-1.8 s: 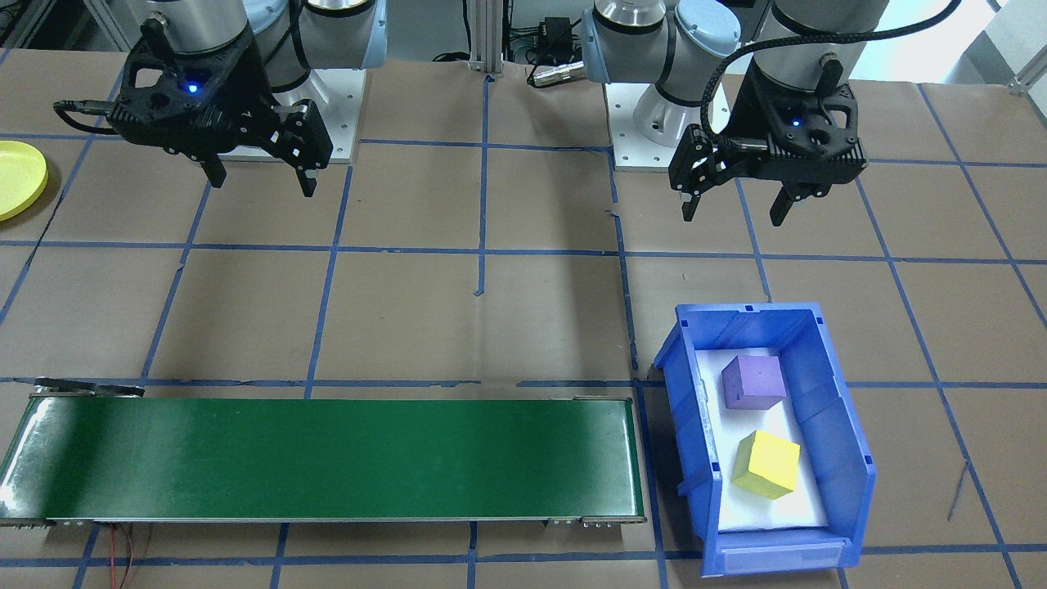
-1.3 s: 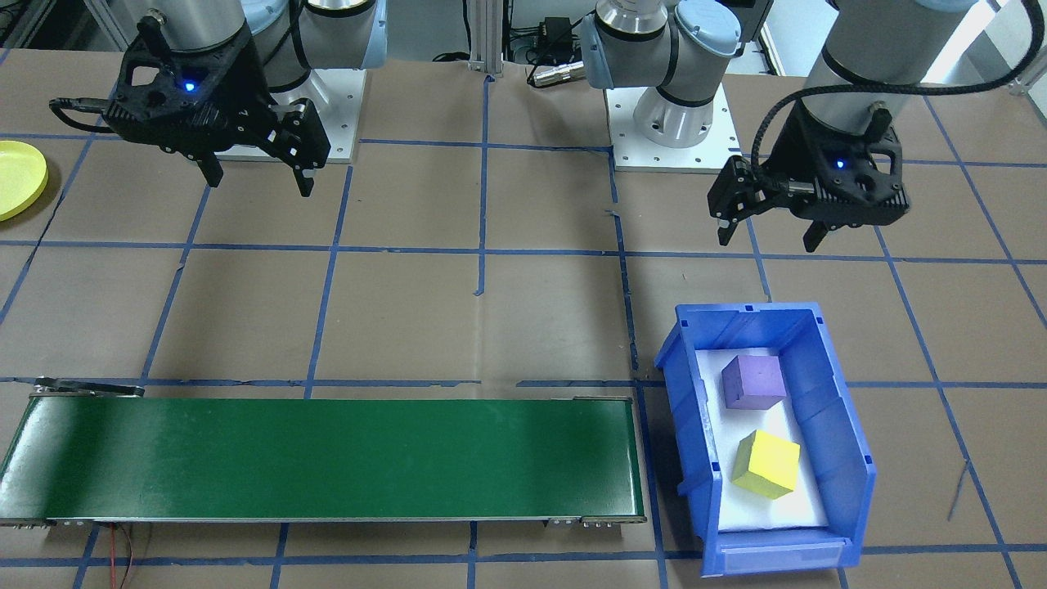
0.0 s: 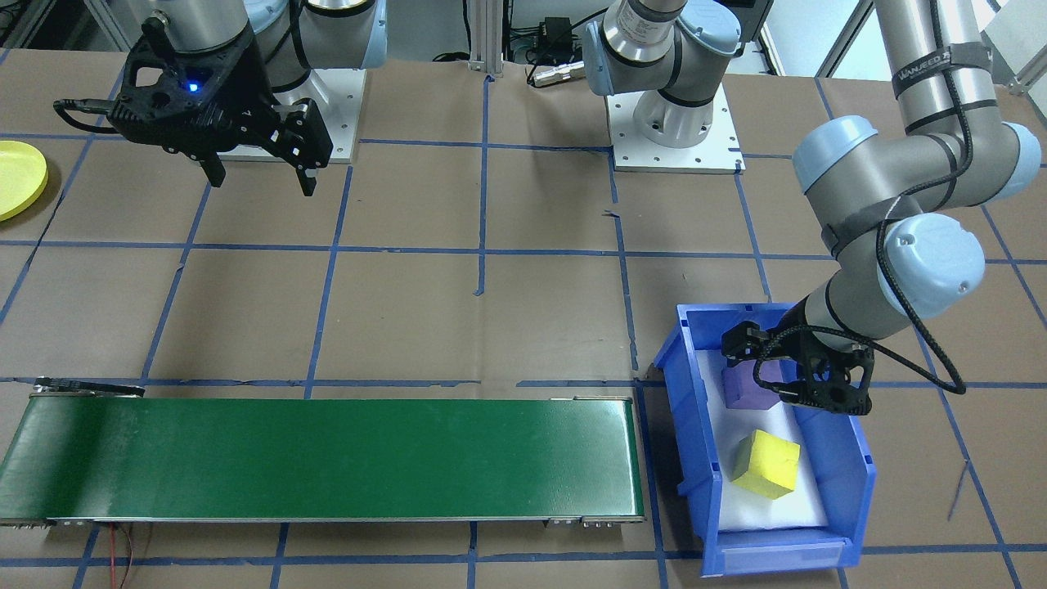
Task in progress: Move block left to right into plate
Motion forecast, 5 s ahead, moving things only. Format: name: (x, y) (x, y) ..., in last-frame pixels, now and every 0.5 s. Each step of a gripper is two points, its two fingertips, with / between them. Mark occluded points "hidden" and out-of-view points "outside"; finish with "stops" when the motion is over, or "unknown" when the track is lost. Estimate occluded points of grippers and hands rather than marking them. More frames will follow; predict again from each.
purple block: (753, 381) (763, 385) (774, 389) (769, 396) (708, 410) (646, 424) (589, 437) (561, 437) (534, 437) (508, 437) (483, 438)
right gripper: (730, 370)/(788, 393) (740, 374)/(797, 394) (751, 378)/(805, 396) (746, 384)/(799, 400) (685, 397)/(739, 412) (623, 411)/(679, 423) (578, 423)/(637, 435) (651, 429)/(717, 445) (723, 436)/(797, 454) (745, 443)/(818, 464) (735, 449)/(802, 473)

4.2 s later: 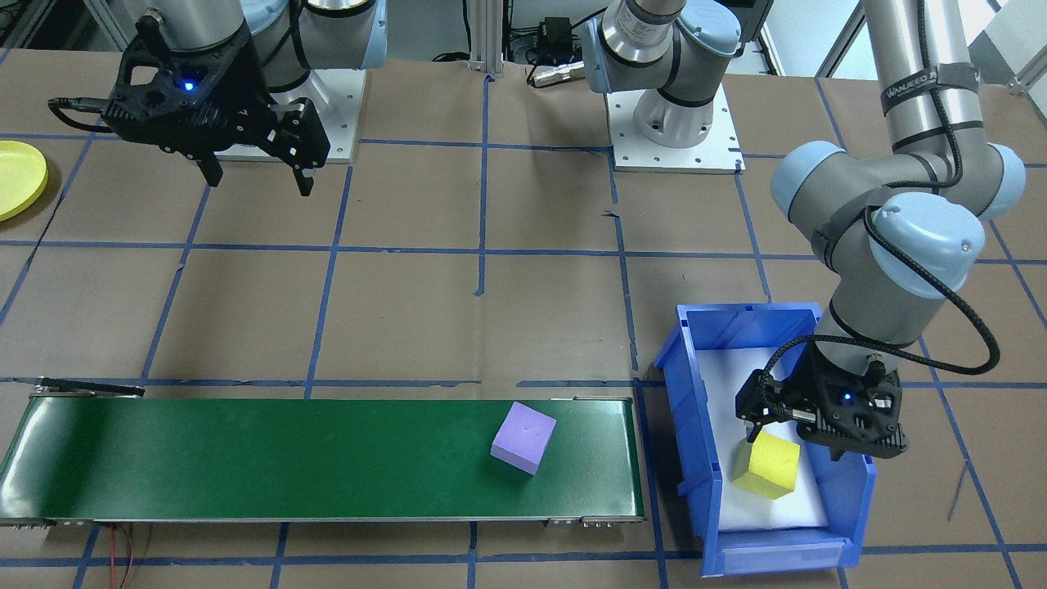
purple block: (523, 437) (498, 438) (473, 438) (449, 438) (424, 438) (400, 438) (375, 438) (351, 438) (326, 438) (302, 438) (277, 438)
yellow block: (766, 463) (766, 463) (766, 463) (765, 456) (764, 450) (750, 445) (692, 446) (634, 446) (582, 446) (564, 444) (543, 443)
right gripper: (751, 438)/(828, 458) (741, 445)/(812, 467) (731, 451)/(797, 476) (733, 443)/(800, 463) (735, 435)/(803, 450) (723, 427)/(792, 440) (670, 419)/(741, 438) (618, 411)/(689, 437) (585, 392)/(659, 423) (650, 324)/(733, 349) (690, 264)/(778, 285)

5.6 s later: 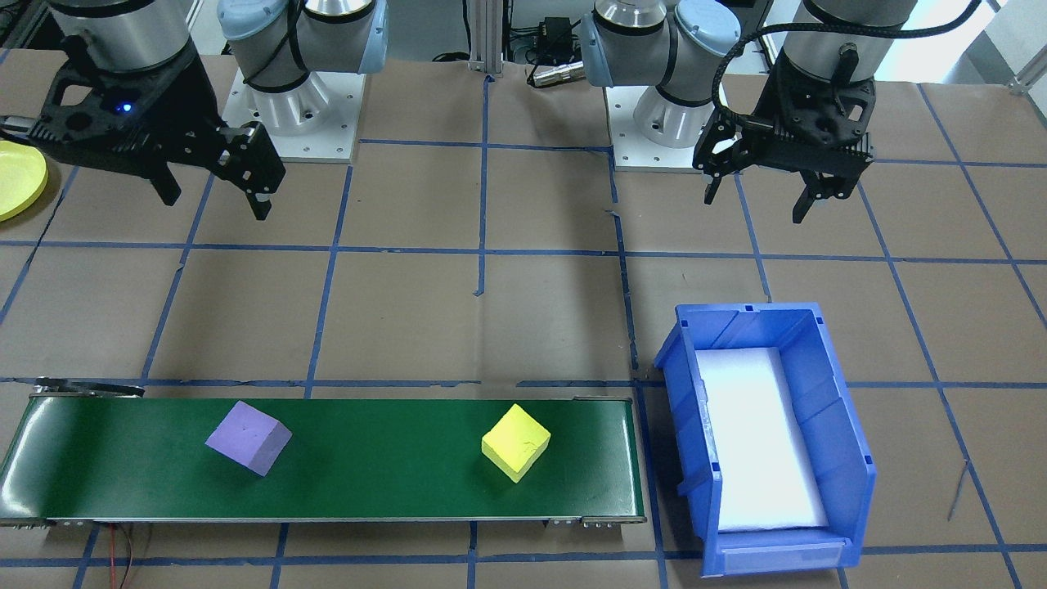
purple block: (249, 438) (224, 438) (198, 438) (173, 438) (143, 438) (55, 437) hidden hidden hidden hidden hidden
yellow block: (515, 442) (490, 442) (464, 442) (439, 442) (415, 442) (387, 443) (362, 443) (337, 443) (311, 443) (286, 443) (259, 443)
left gripper: (170, 203)/(262, 218) (175, 295)/(228, 294) (179, 387)/(194, 370) (181, 460)/(165, 430) (164, 459)/(148, 427) (75, 452)/(58, 422) outside outside outside outside outside

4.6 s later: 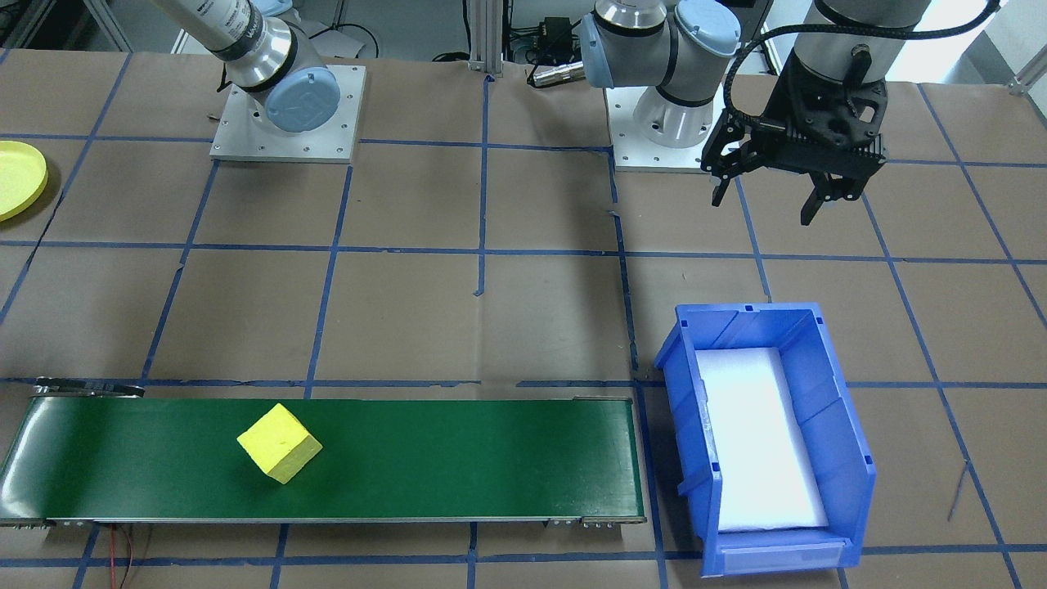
yellow block: (280, 443) (253, 443) (227, 443) (200, 443) (174, 442) (156, 447) (141, 454) (126, 461) hidden hidden hidden
left gripper: outside outside outside outside (134, 432)/(121, 416) (137, 449)/(117, 425) (140, 471)/(113, 437) (144, 492)/(108, 448) outside outside outside

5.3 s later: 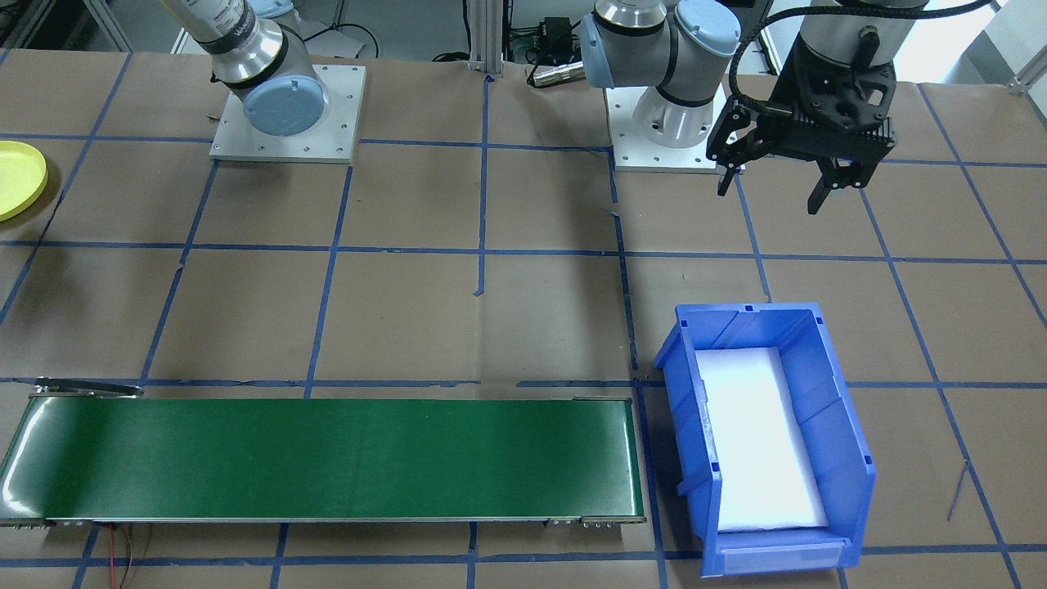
left gripper: outside outside outside outside outside outside outside (26, 174)/(45, 183) (114, 185)/(168, 193) (203, 197)/(290, 202) (222, 196)/(316, 200)
right gripper: (721, 195)/(811, 213) (726, 194)/(816, 212) (731, 194)/(821, 210) (734, 192)/(824, 209) (732, 189)/(823, 206) (731, 185)/(822, 203) (730, 183)/(821, 201) (730, 183)/(820, 200) (727, 184)/(816, 197) (724, 185)/(812, 194) (681, 183)/(767, 185)

